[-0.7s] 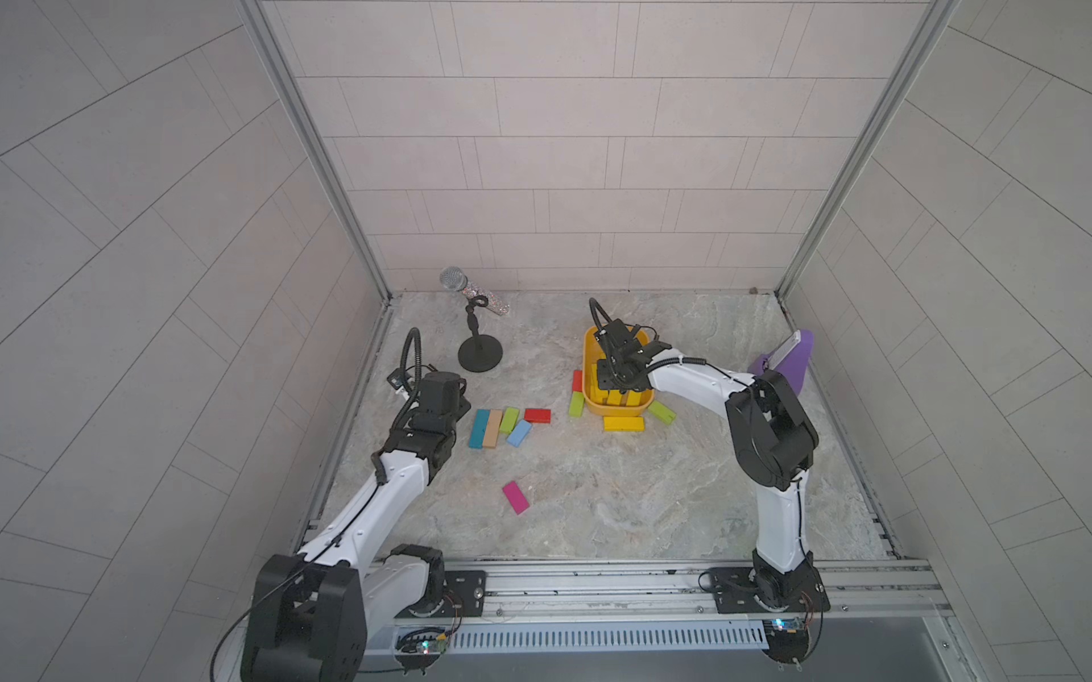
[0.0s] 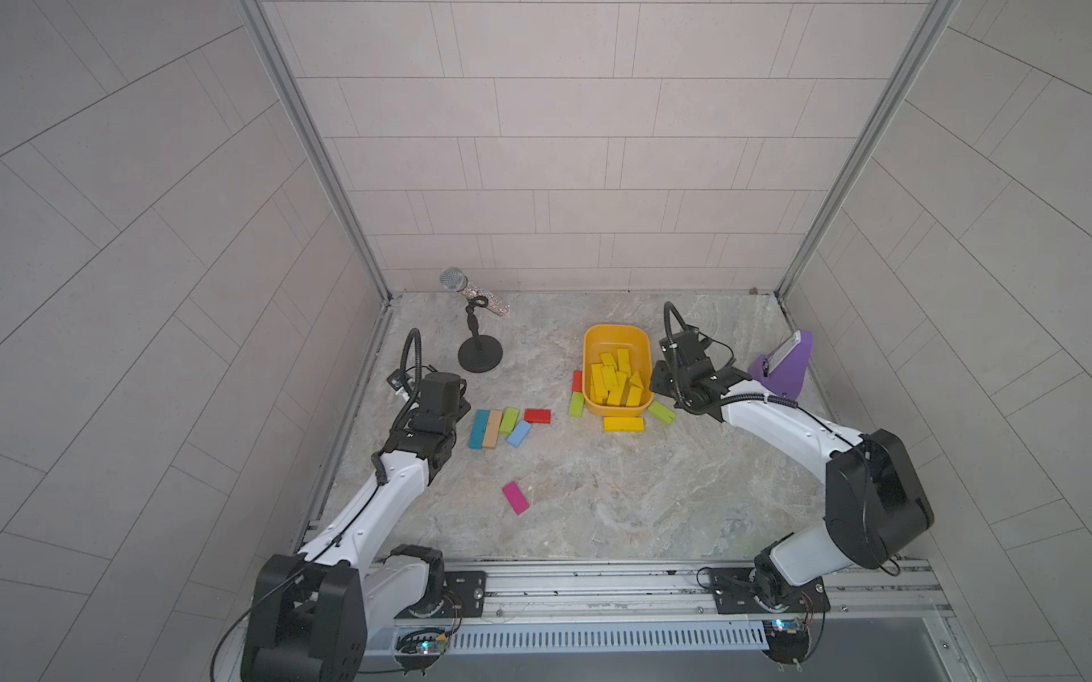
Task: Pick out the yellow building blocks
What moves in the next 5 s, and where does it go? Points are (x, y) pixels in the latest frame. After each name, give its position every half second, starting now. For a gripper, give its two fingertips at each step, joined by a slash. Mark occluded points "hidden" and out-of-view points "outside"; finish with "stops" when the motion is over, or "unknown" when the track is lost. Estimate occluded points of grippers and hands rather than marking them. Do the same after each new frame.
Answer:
right gripper: (655, 385)/(665, 397) (654, 404)/(663, 415) (648, 416)/(656, 426) (639, 416)/(647, 425) (654, 398)/(664, 410) (638, 392)/(655, 409) (618, 423)/(625, 439) (603, 425)/(605, 442) (596, 422)/(598, 441) (597, 424)/(597, 443) (603, 431)/(603, 449)

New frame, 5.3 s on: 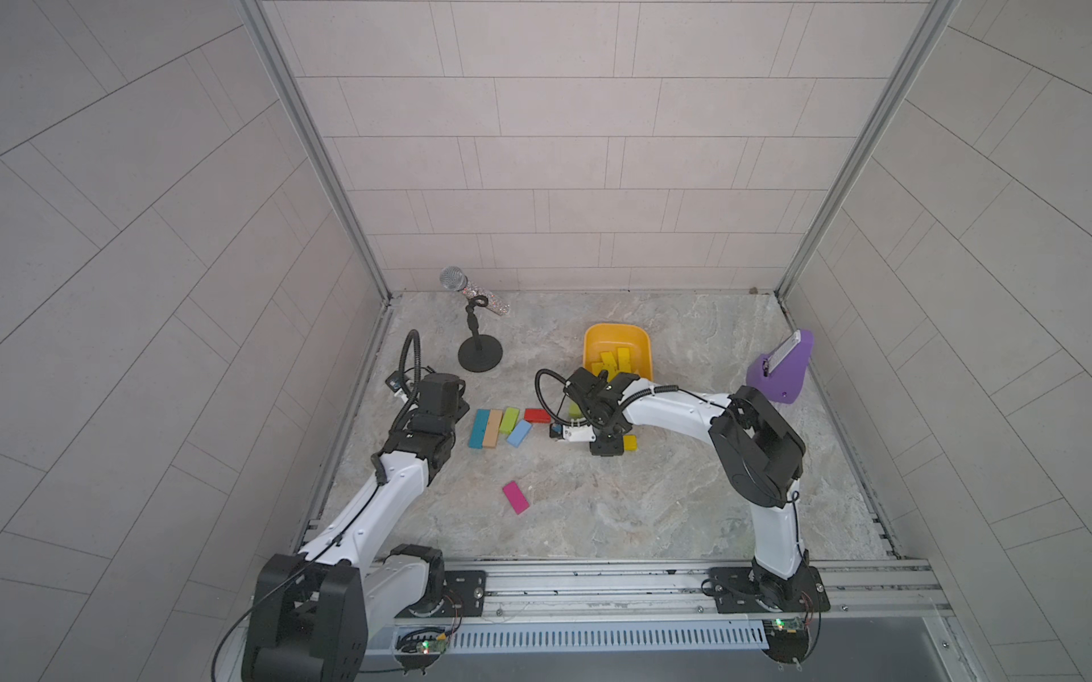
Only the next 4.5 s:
long yellow block: (618, 443) hidden hidden hidden (626, 375) stops
left gripper: (467, 407)/(454, 394) (467, 407)/(454, 394) (467, 407)/(454, 394) (467, 407)/(454, 394) (467, 407)/(454, 394) (467, 407)/(454, 394) (465, 407)/(432, 399) (464, 398)/(403, 401) (470, 386)/(408, 396) (471, 385)/(409, 399)
right gripper: (606, 436)/(606, 454) (607, 428)/(604, 441) (610, 404)/(603, 412) (619, 380)/(608, 382) (629, 368)/(615, 366) (645, 371)/(628, 369) (694, 385)/(675, 382) (753, 399)/(719, 397) (761, 392)/(711, 389) (759, 389)/(708, 384)

